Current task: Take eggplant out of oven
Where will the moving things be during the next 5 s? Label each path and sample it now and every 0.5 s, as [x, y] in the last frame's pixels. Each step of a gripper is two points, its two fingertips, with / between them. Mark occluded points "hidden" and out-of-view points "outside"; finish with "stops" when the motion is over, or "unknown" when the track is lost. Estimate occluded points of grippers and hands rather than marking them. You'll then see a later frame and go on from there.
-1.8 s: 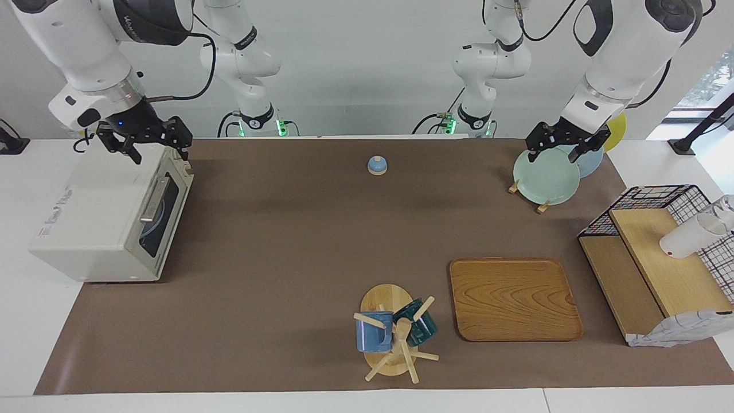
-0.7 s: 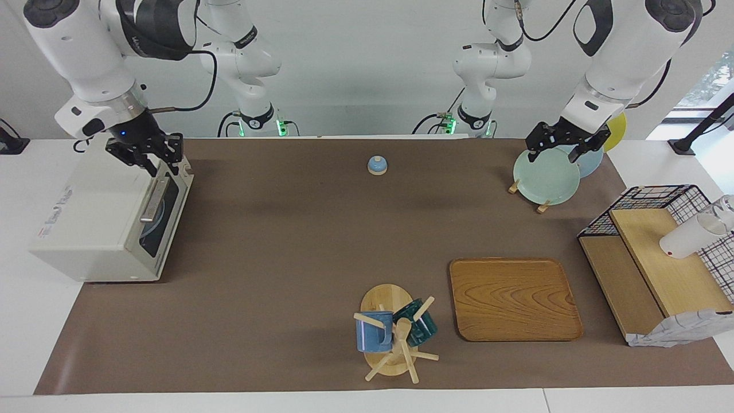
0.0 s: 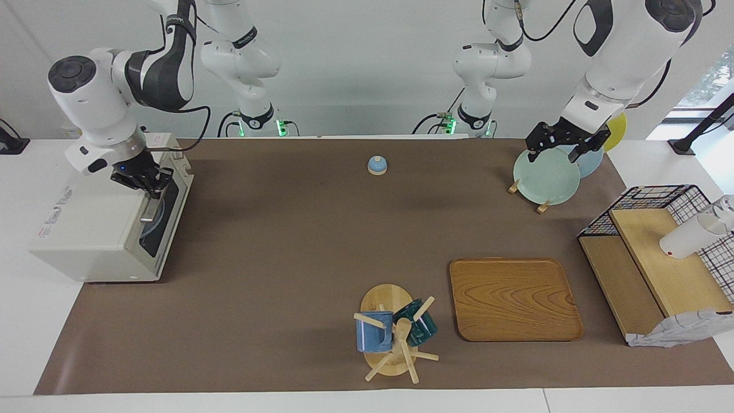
oven door with glass window: [162, 216] [162, 216] [189, 224] [197, 229] stops
light blue plate: [151, 217] [151, 217] [151, 217] [155, 217] [161, 217] [163, 218] [164, 218] [166, 219] [229, 215] [309, 206] [371, 218]
dark purple eggplant: hidden hidden [153, 213] [160, 213] [166, 214] [168, 215] [169, 215] [174, 215] [220, 217] [296, 209] [358, 219]
robot's left gripper: [534, 159]/[571, 159] [534, 159]/[571, 159] [534, 159]/[571, 159] [534, 159]/[571, 159] [534, 159]/[571, 159] [534, 159]/[571, 159] [534, 159]/[571, 159] [534, 159]/[571, 159] [534, 159]/[571, 159] [541, 159]/[577, 159] [550, 162]/[586, 160]
robot's right gripper: [155, 196]/[156, 196] [164, 200]/[164, 200] [215, 224]/[216, 224] [229, 236]/[230, 236] [234, 237]/[234, 237] [207, 214]/[225, 214] [192, 217]/[209, 217] [201, 217]/[203, 216] [255, 204]/[256, 203] [352, 198]/[353, 198] [405, 214]/[406, 214]

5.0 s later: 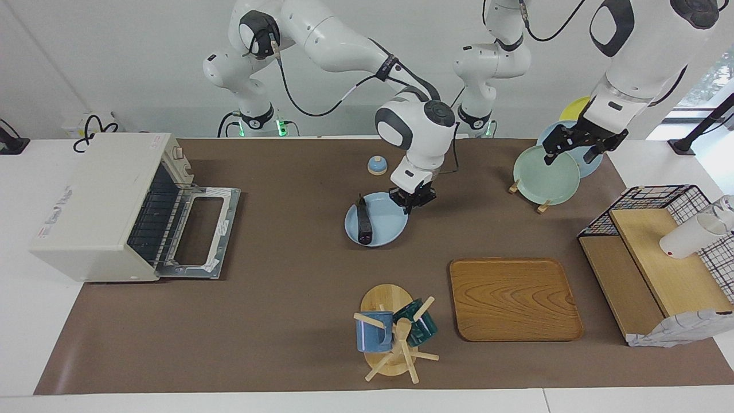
oven door with glass window: [198, 232] [198, 232] [198, 232] [198, 232] [198, 232] [198, 232] [182, 221] [169, 217] [162, 216] stops
dark purple eggplant: [364, 220] [380, 224] [367, 221] [367, 221] [367, 221] [367, 221] [375, 228] [409, 238] [468, 254] [521, 276] [529, 292]
robot's left gripper: [550, 162]/[587, 160] [553, 163]/[589, 161] [499, 175]/[533, 172] [388, 198]/[421, 199] [347, 209]/[376, 212] [349, 216]/[377, 219] [368, 227]/[379, 228] [380, 234]/[389, 235] [477, 251]/[487, 250] [518, 281]/[528, 279] [521, 291]/[536, 290]
robot's right gripper: [406, 214]/[407, 214] [388, 211]/[398, 212] [279, 211]/[279, 212] [248, 235]/[248, 235] [240, 234]/[240, 234] [233, 233]/[233, 233] [208, 213]/[209, 213] [159, 194]/[161, 193] [162, 168]/[176, 166] [154, 167]/[194, 160] [158, 166]/[200, 163]

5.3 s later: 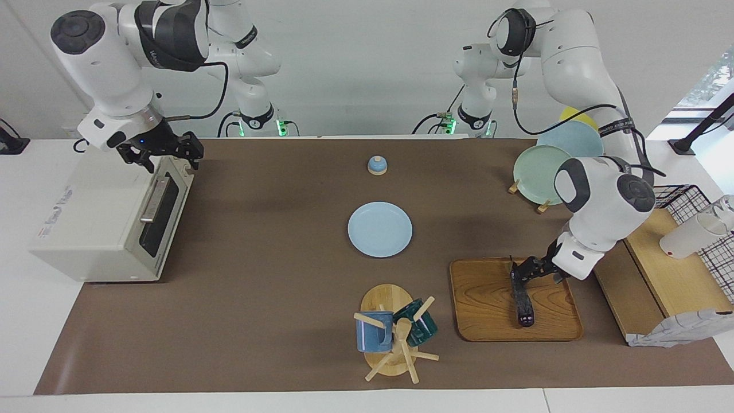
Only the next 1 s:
robot's left gripper: [523, 284]/[553, 282] [551, 228]/[586, 227] [548, 162]/[583, 161]

